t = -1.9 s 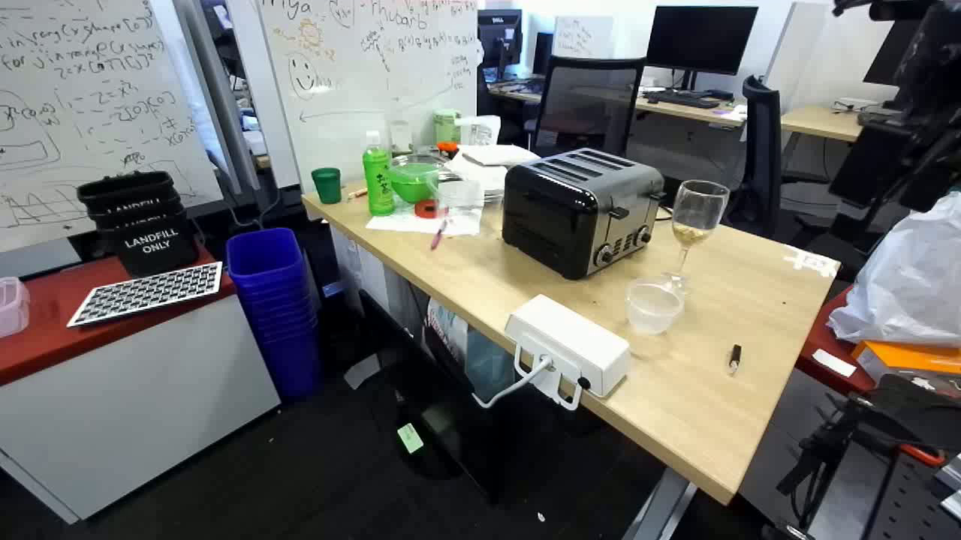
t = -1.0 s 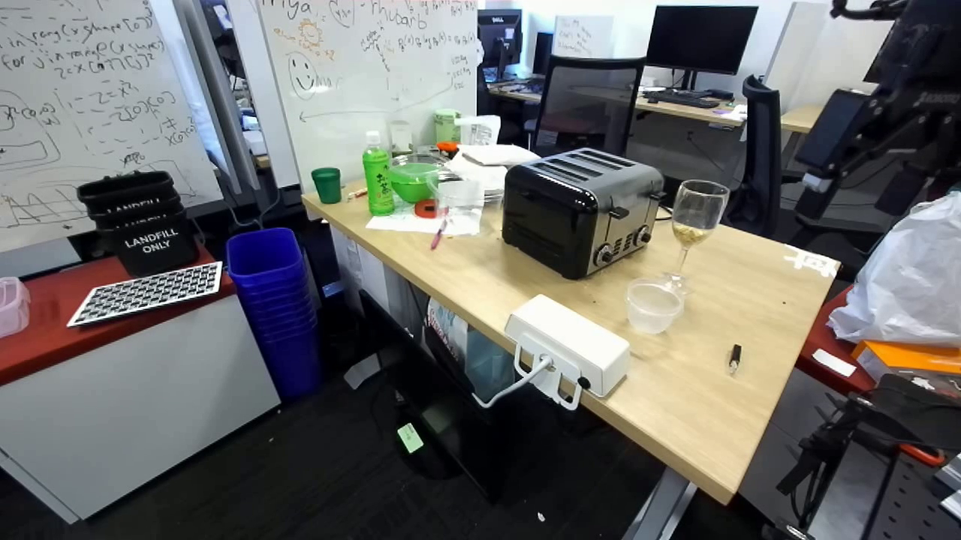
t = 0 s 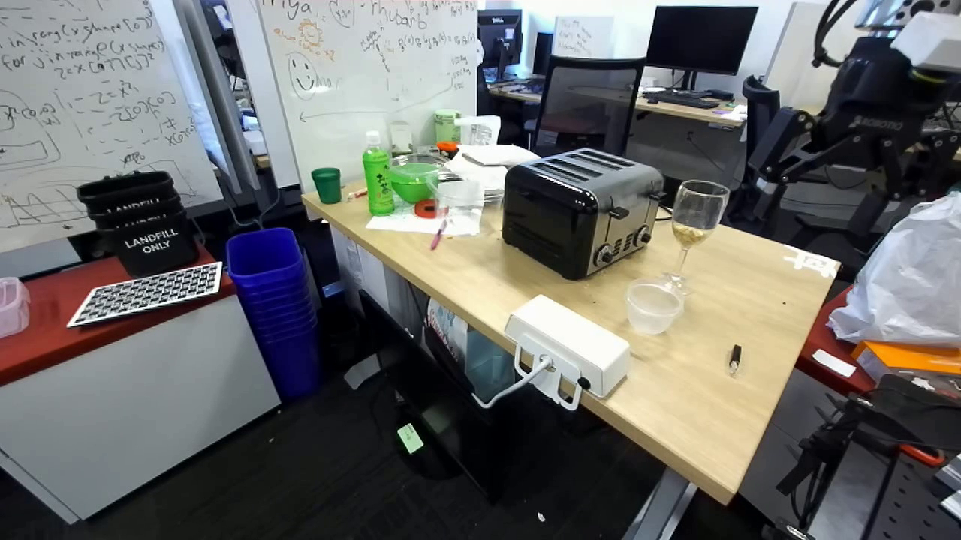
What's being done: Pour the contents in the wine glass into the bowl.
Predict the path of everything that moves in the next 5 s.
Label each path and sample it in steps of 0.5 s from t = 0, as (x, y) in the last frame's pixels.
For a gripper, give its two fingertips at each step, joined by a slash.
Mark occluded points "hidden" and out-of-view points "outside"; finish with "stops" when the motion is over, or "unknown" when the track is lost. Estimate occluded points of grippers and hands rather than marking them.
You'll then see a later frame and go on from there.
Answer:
gripper: (850, 230)/(764, 217) (835, 235)/(747, 209) (803, 244)/(721, 211) (799, 245)/(719, 210) (795, 241)/(719, 204) (780, 237)/(716, 199) (778, 238)/(715, 200) (778, 238)/(715, 200) (773, 235)/(724, 199) (771, 234)/(739, 203) (774, 239)/(749, 211)

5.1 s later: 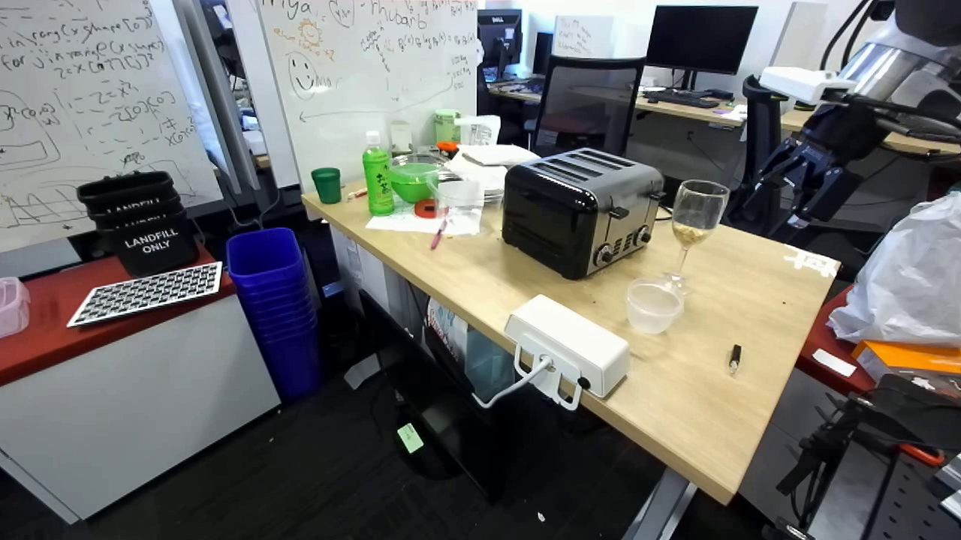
gripper: (773, 239)/(749, 211) (773, 239)/(749, 211) (770, 236)/(751, 212) (760, 257)/(752, 237) (751, 265)/(749, 251) (751, 264)/(750, 251) (747, 254)/(753, 245) (743, 263)/(751, 251) (733, 272)/(742, 261) (733, 273)/(741, 262) (726, 265)/(738, 256)

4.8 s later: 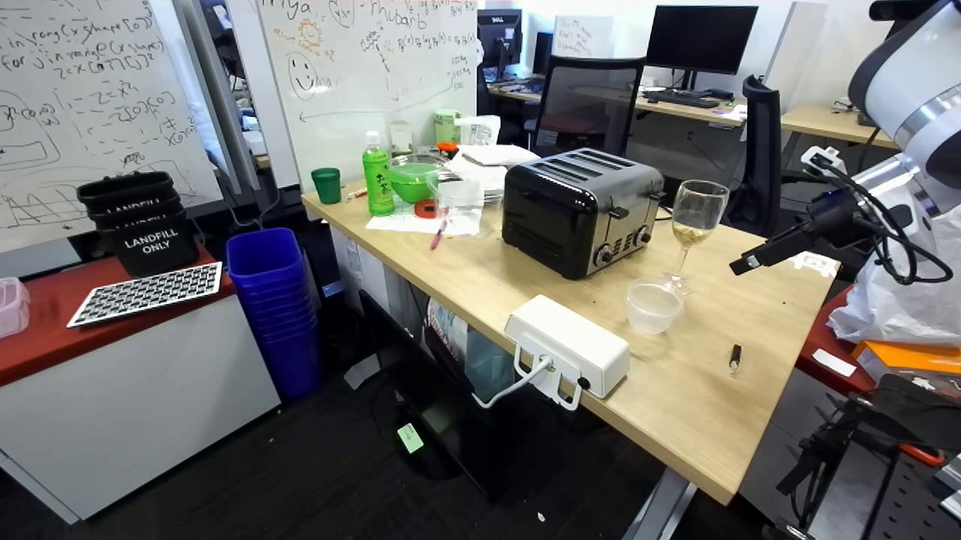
gripper: (731, 272)/(741, 261) (718, 261)/(732, 252) (703, 262)/(718, 254) (690, 264)/(706, 257) (681, 262)/(699, 257) (680, 264)/(692, 261) (680, 264)/(682, 264) (668, 269)/(674, 268) (667, 266)/(682, 264) (659, 253)/(675, 249) (657, 255)/(665, 254)

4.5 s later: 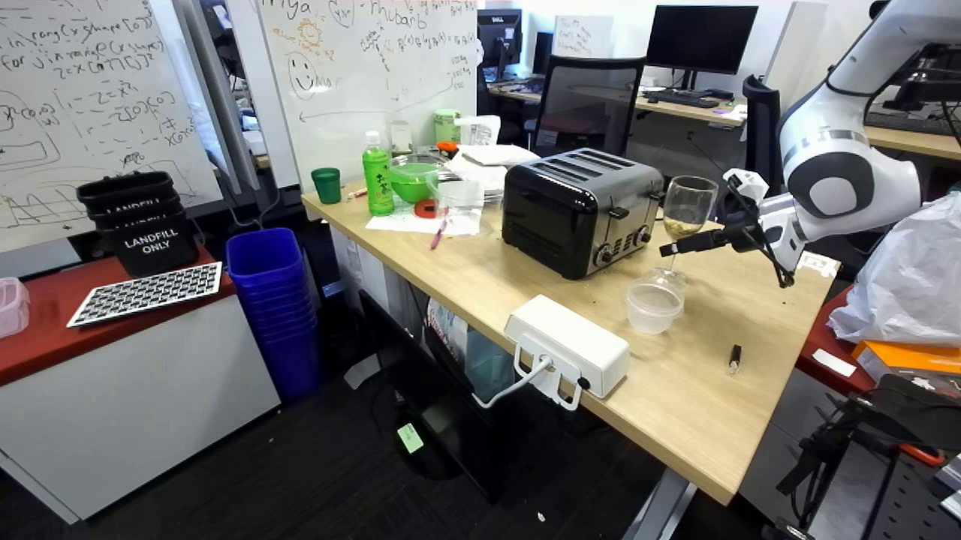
clear wine glass: (680, 226) (685, 226) (690, 226) (697, 226) (718, 226) (730, 230) (731, 238) (730, 244) (731, 255) (741, 263) (744, 267)
small beige food pieces: (680, 229) (685, 229) (690, 228) (697, 228) (717, 231) (730, 236) (733, 244) (732, 249) (732, 259) (741, 269) (743, 276)
gripper: (659, 253)/(676, 250) (657, 255)/(666, 253) (659, 251)/(662, 251) (674, 260)/(677, 259) (700, 262)/(702, 259) (726, 271)/(727, 267) (726, 280)/(727, 275) (731, 282)/(731, 276) (740, 297)/(739, 291) (760, 308)/(758, 302) (774, 298)/(772, 291)

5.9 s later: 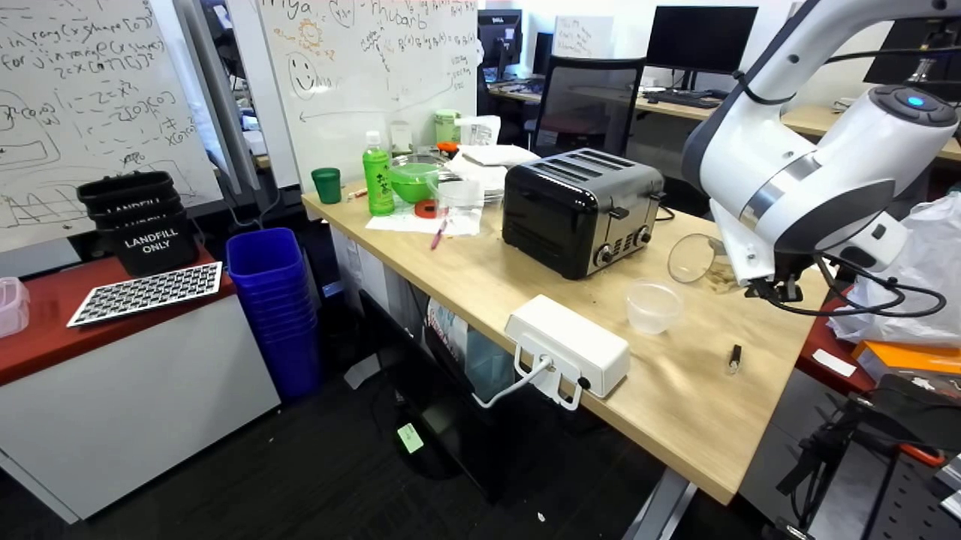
clear wine glass: (727, 266) (727, 266) (728, 266) (734, 271) (730, 269) (726, 266) (724, 265) (723, 263) (717, 254) (713, 250) (709, 248)
small beige food pieces: (724, 276) (724, 276) (724, 277) (729, 283) (724, 280) (719, 277) (716, 275) (714, 275) (703, 270) (700, 267) hidden
gripper: (748, 295)/(745, 288) (749, 296)/(746, 289) (749, 296)/(747, 289) (759, 293)/(756, 286) (753, 284)/(749, 277) (756, 276)/(752, 269) (752, 273)/(749, 266) (755, 271)/(751, 264) (750, 259)/(746, 252) (746, 251)/(743, 245) (746, 244)/(742, 237)

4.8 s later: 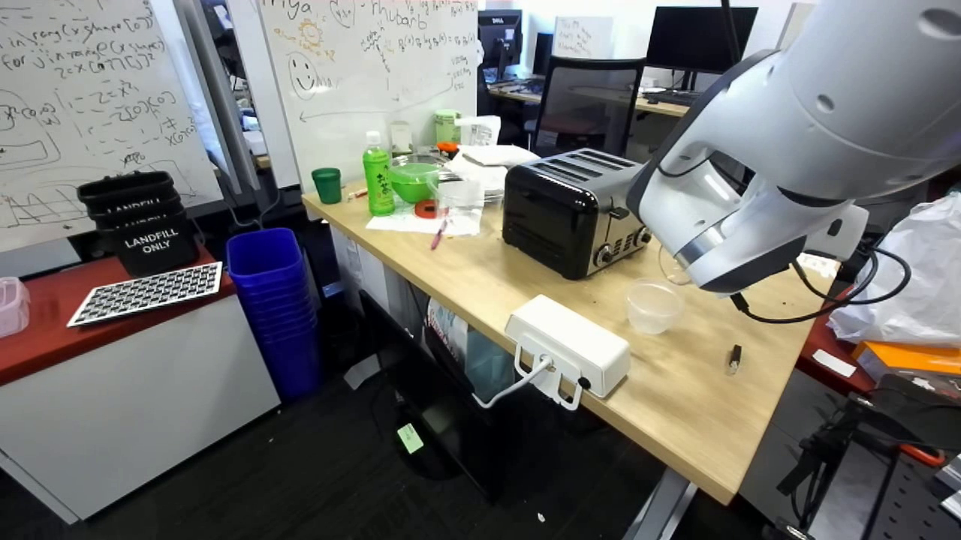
clear wine glass: (712, 249) (705, 247) (698, 246) (697, 244) (697, 241) hidden hidden hidden hidden (686, 228) (680, 225)
small beige food pieces: hidden hidden hidden (654, 297) (649, 315) stops
gripper: (747, 248)/(743, 241) (738, 239)/(734, 232) (733, 237)/(729, 231) (731, 230)/(727, 224) (733, 228)/(728, 222) (732, 228)/(727, 222) (735, 218)/(730, 212) (731, 212)/(726, 206) (729, 213)/(724, 207) (726, 218)/(721, 212) (718, 220)/(714, 213)

